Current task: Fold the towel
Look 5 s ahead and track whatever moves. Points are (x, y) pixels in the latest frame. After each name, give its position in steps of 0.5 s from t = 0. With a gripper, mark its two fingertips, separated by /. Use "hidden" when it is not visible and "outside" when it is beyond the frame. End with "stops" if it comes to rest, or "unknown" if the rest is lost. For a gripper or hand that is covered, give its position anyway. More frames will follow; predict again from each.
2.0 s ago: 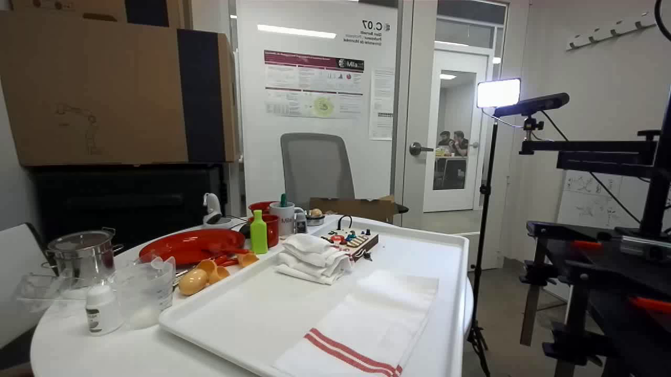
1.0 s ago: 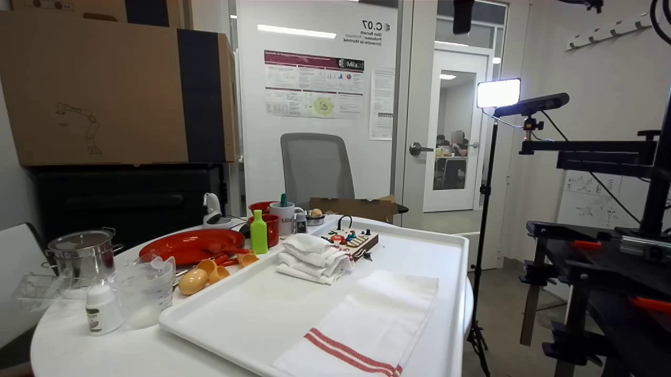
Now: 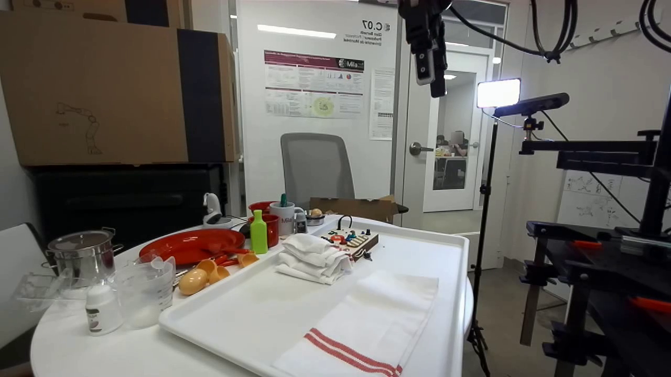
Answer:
gripper: (437, 97)/(425, 85) (418, 113)/(408, 113) (421, 161)/(408, 171) (425, 200)/(410, 210) (424, 215)/(417, 231) (420, 219)/(413, 235) (415, 241)/(413, 259) (421, 256)/(418, 272) (418, 265)/(413, 280) (410, 269)/(404, 285) (406, 276)/(402, 288)

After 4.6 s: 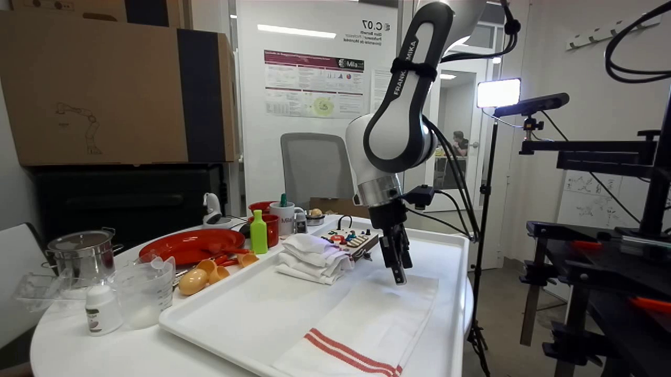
white towel with red stripes: (366, 328) (366, 327) (367, 326) (367, 324) (372, 322) (376, 321) (372, 322) (366, 326) (359, 335) (353, 344) (352, 348)
gripper: (408, 269)/(402, 285) (406, 278)/(403, 289) (405, 284)/(405, 286) (396, 275)/(395, 276) (392, 267)/(392, 269) (411, 273)/(412, 274) (394, 275)/(394, 276) (378, 287)/(377, 289) (358, 309)/(357, 311) (349, 327)/(348, 330) (347, 331)/(340, 347)

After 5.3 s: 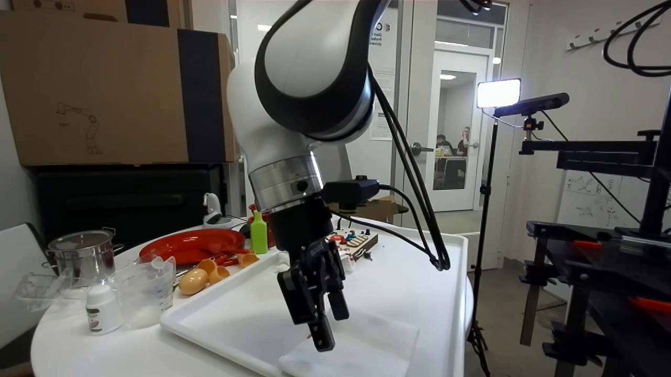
white towel with red stripes: (352, 348) (352, 348) (352, 347) (352, 347) (352, 347) (352, 347) (352, 347) (352, 346) (353, 346) (353, 344) (346, 333)
gripper: (342, 319)/(328, 349) (337, 290)/(315, 318) (353, 267)/(330, 284) (378, 276)/(356, 289) (388, 284)/(364, 295) (396, 299)/(376, 309) (398, 308)/(381, 318) (397, 312)/(381, 323) (397, 328)/(386, 337) (390, 334)/(389, 336) (383, 317)/(381, 319)

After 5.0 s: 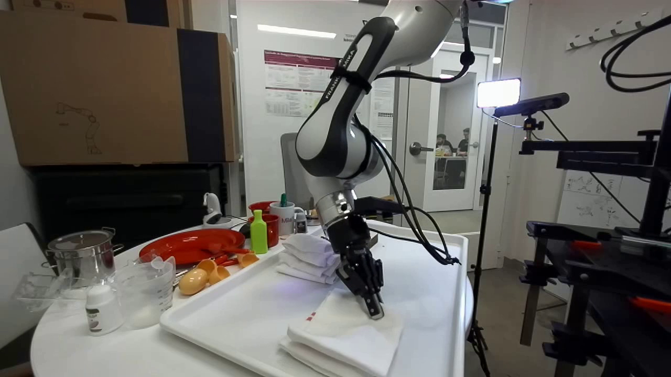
white towel with red stripes: (346, 333) (348, 306) (341, 307) (334, 311) (326, 315) (316, 318) (312, 323) (309, 328) (303, 332) (299, 339) (297, 346)
gripper: (383, 317)/(381, 319) (384, 295)/(382, 296) (371, 274)/(369, 275) (371, 277)/(370, 279) (357, 284)/(356, 286) (347, 287)/(345, 289) (344, 295)/(343, 298) (340, 304)/(338, 307) (326, 308)/(324, 311) (325, 325)/(324, 329) (319, 346)/(318, 351)

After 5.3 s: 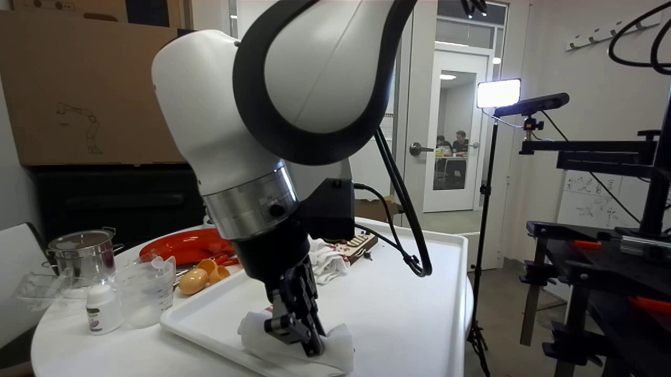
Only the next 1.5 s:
gripper: (317, 340)/(315, 353) (315, 319)/(308, 362) (322, 302)/(313, 352) (324, 265)/(316, 289)

